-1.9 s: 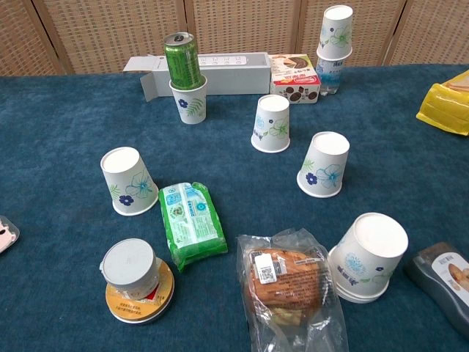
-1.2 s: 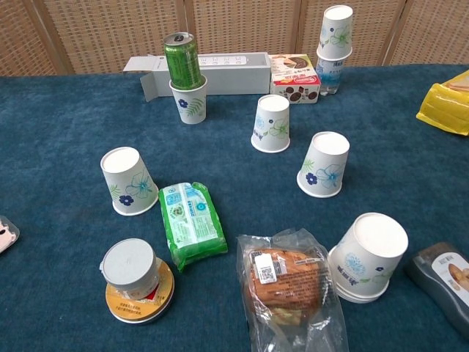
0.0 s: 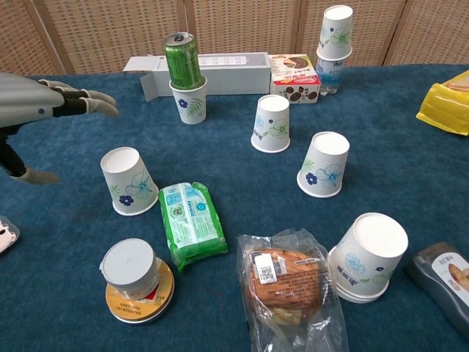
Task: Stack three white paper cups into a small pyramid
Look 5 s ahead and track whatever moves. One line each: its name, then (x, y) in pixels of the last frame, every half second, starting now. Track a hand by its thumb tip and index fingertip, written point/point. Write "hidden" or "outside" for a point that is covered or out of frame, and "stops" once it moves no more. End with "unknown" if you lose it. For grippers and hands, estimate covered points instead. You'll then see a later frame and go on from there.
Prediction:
white floral paper cup: (130, 182) (132, 180) (134, 177) (135, 175) (136, 172) (173, 132) (219, 116) (251, 129) (275, 144) (278, 153) (279, 157)
left robot hand: (58, 178)/(117, 114) (94, 183)/(143, 129) (118, 182)/(157, 138) (118, 176)/(154, 133) (120, 173)/(150, 134) (154, 135)/(179, 96) (203, 120)/(219, 79) (239, 132)/(251, 91) (266, 146)/(275, 108) (270, 156)/(278, 119) (272, 155)/(290, 89)

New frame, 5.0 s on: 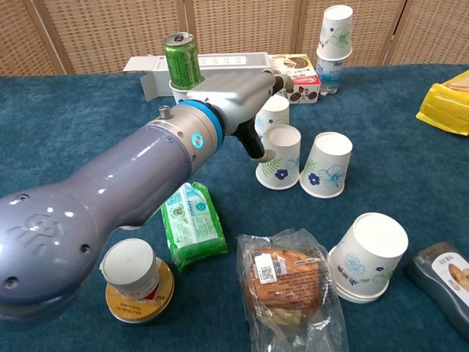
left robot hand: (273, 155)/(291, 87) (230, 128)/(257, 48) (155, 131)/(196, 45) outside outside outside outside outside outside outside outside
right robot hand: outside outside outside outside outside outside outside (388, 102)/(366, 26) (319, 114)/(301, 51) (285, 120)/(272, 65) (276, 122)/(264, 80)

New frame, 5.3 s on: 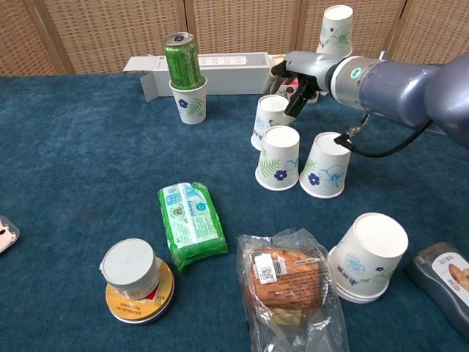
white floral paper cup: (271, 124) (270, 120) (284, 88) (309, 78) (303, 102) (306, 112) (318, 112) (320, 114) (314, 116) stops
right robot hand: (276, 123)/(262, 92) (270, 118)/(270, 88) (287, 88)/(282, 54) (319, 78)/(300, 42) (314, 104)/(292, 66) (317, 116)/(292, 79) (329, 114)/(305, 78) (331, 117)/(305, 81) (325, 120)/(292, 80) (328, 112)/(287, 61) (341, 47)/(315, 12)

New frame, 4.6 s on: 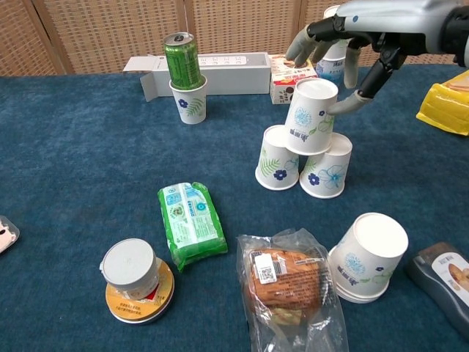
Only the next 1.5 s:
right robot hand: (328, 111)/(287, 58) (344, 32)/(322, 0) outside outside

